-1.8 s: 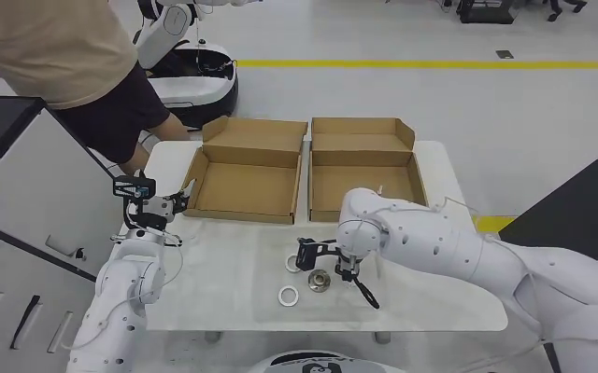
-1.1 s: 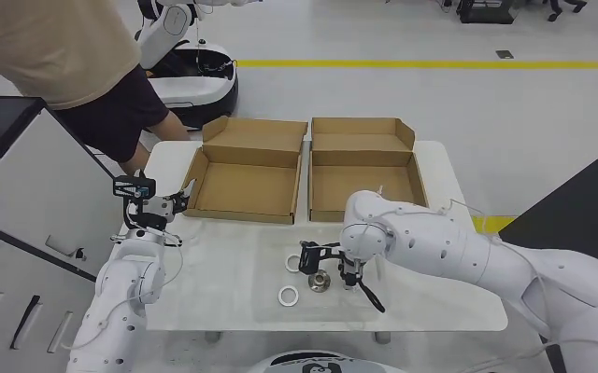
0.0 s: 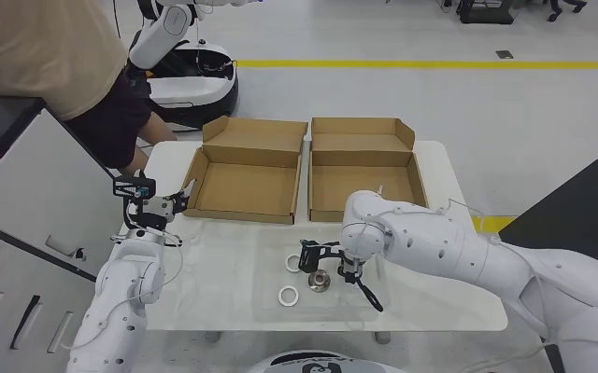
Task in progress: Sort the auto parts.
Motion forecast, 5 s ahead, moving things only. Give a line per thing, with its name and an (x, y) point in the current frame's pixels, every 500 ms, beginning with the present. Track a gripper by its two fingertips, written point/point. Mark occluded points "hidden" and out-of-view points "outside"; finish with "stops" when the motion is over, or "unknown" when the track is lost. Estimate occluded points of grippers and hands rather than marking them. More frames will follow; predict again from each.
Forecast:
robot's right gripper: (349, 277)/(349, 277) (347, 277)/(347, 277) (345, 288)/(347, 265) (351, 289)/(353, 262) (355, 287)/(356, 262) (354, 295)/(355, 255) (354, 302)/(355, 247) (354, 302)/(355, 247) (354, 302)/(355, 247) (355, 295)/(354, 262) (355, 293)/(354, 269)

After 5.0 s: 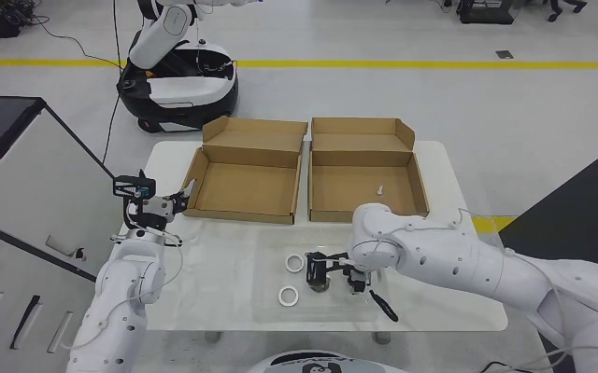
small silver bolt: hidden hidden hidden hidden hidden hidden hidden hidden hidden (388, 233) (486, 191)
robot's right gripper: (355, 293)/(354, 269) (356, 291)/(354, 271) (355, 286)/(355, 272) (354, 278)/(354, 278) (354, 284)/(354, 284) (359, 281)/(359, 280) (363, 280)/(363, 280) (366, 255)/(366, 255) (367, 244)/(366, 244) (368, 232)/(367, 231) (477, 190)/(475, 190)

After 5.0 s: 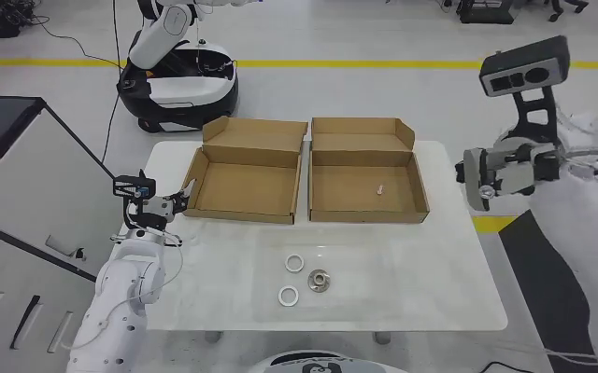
small silver bolt: (486, 191) (507, 193) (504, 193) (445, 173) (423, 157) (445, 153) (449, 152) (454, 152) (457, 154) (459, 158) (432, 146)
robot's right gripper: (477, 190)/(475, 190) (498, 192)/(495, 192) (496, 191)/(493, 191) (427, 166)/(425, 166) (410, 156)/(409, 156) (457, 149)/(454, 149) (420, 159)/(418, 159) (435, 156)/(433, 157) (454, 158)/(452, 159) stops

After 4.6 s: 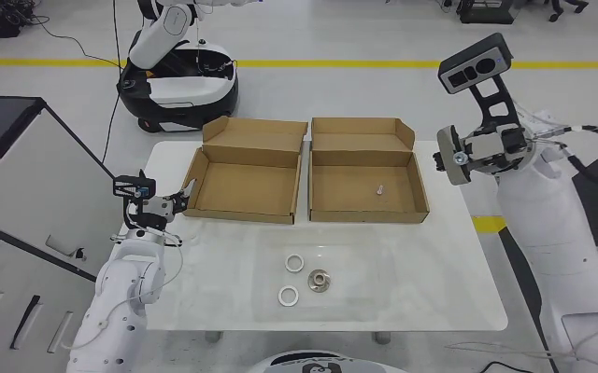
small silver bolt: (460, 159) (425, 142) (391, 126) (370, 117) hidden hidden hidden hidden hidden (344, 187) (344, 187)
robot's right gripper: (454, 158)/(452, 159) (445, 148)/(443, 148) (366, 109)/(366, 109) (375, 124)/(376, 124) (357, 133)/(358, 133) (344, 157)/(344, 157) (342, 173)/(343, 173) (345, 180)/(346, 180) (344, 185)/(345, 185) (344, 188)/(348, 188) (328, 184)/(365, 183)

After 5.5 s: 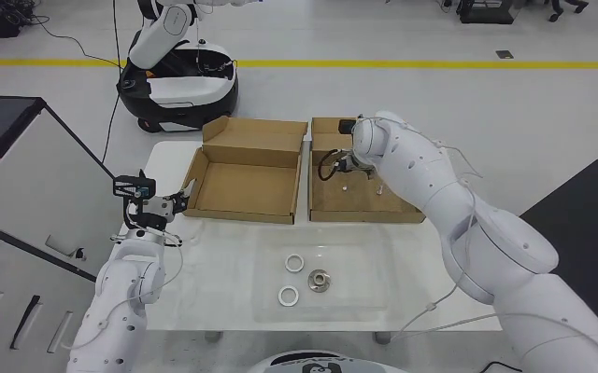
robot's left gripper: (138, 174)/(199, 182) (138, 174)/(198, 182) (138, 174)/(198, 182) (138, 174)/(198, 182) (138, 174)/(198, 182) (138, 174)/(198, 182) (138, 174)/(198, 182) (138, 174)/(198, 182) (158, 162)/(219, 187) (204, 164)/(251, 208) (238, 172)/(275, 224)
robot's right gripper: (326, 171)/(371, 171) (328, 162)/(374, 163) (339, 160)/(386, 165) (368, 168)/(400, 176) (395, 174)/(413, 182) (405, 175)/(417, 185) stops

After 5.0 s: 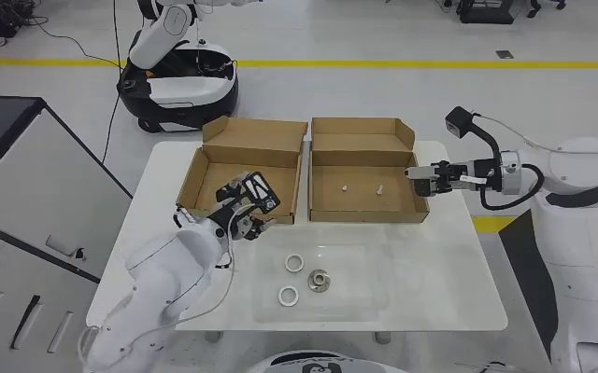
robot's left gripper: (238, 172)/(275, 224) (246, 180)/(277, 234) (271, 192)/(300, 251) (273, 190)/(302, 250) (292, 195)/(314, 257) (319, 223)/(324, 286) (316, 240)/(319, 303) (320, 248)/(324, 306) (319, 255)/(323, 302) (319, 262)/(322, 295) (320, 265)/(322, 295)

